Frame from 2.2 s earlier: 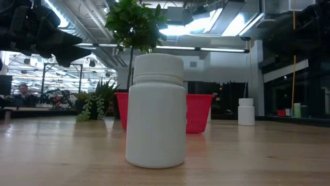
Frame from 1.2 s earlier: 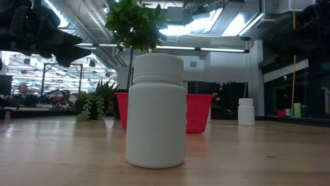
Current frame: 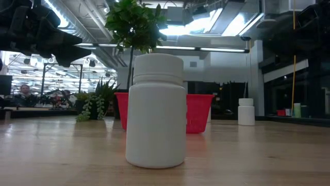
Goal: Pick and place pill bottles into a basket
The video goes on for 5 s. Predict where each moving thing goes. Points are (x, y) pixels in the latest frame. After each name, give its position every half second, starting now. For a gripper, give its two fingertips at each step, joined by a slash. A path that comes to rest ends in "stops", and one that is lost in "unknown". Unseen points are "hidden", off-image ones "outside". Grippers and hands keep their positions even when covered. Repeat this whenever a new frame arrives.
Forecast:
robot's left gripper: (91, 53)/(82, 43) (91, 53)/(82, 43) (91, 53)/(82, 43) (92, 50)/(84, 44) (92, 32)/(92, 32) (81, 16)/(86, 8) (99, 17)/(104, 15) (101, 22)/(104, 18) stops
robot's right gripper: (276, 29)/(266, 36) (276, 29)/(266, 36) (276, 29)/(266, 36) (276, 28)/(266, 35) outside outside outside outside outside outside outside

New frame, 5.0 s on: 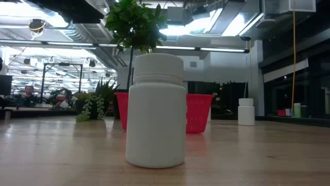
robot's right gripper: outside outside outside outside outside outside outside outside outside (215, 17)/(216, 23) (237, 41)/(237, 49)

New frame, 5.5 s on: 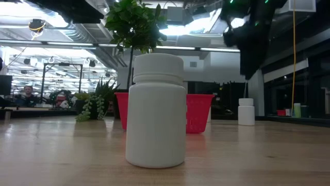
white pill bottle: (246, 112) (246, 112) (246, 112) (246, 112) (231, 87) (216, 63) (200, 51) (191, 83) (196, 94) (196, 103) (196, 109)
red plastic basket: (164, 113) (164, 113) (164, 113) (164, 113) (164, 113) (164, 113) (164, 113) (165, 113) (168, 113) (175, 113) (179, 113)
robot's right gripper: (242, 72)/(248, 77) (241, 88)/(250, 90) (241, 104)/(249, 104) (244, 103)/(250, 103) (239, 99)/(242, 100) (209, 35)/(212, 41) (198, 41)/(201, 49) (189, 64)/(193, 69) (198, 78)/(201, 81) (197, 83)/(200, 86) (198, 94)/(201, 96)

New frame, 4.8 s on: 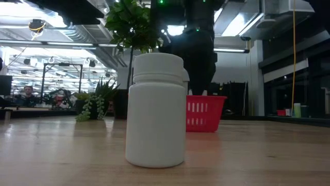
white pill bottle: hidden hidden hidden hidden hidden hidden hidden hidden hidden (177, 86) (179, 100)
robot's right gripper: (197, 94)/(200, 95) (198, 94)/(203, 96) (168, 49)/(178, 57) (167, 62)/(179, 68) (172, 84)/(185, 88) (172, 98)/(184, 100) (174, 100)/(181, 102) (171, 81)/(176, 83) (167, 44)/(172, 49) (174, 75)/(178, 77) (178, 91)/(182, 92)

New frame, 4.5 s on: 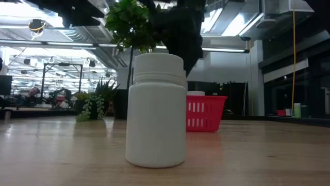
white pill bottle: (177, 86) (179, 100) hidden hidden hidden hidden hidden hidden hidden hidden hidden
robot's right gripper: (174, 75)/(178, 77) (178, 91)/(182, 92) (180, 91)/(187, 93) (180, 88)/(187, 91) (184, 62)/(190, 62) (199, 66)/(207, 68) (201, 87)/(208, 88) (204, 99)/(211, 98) (199, 100)/(206, 101) (201, 100)/(206, 101) (202, 100)/(205, 101)

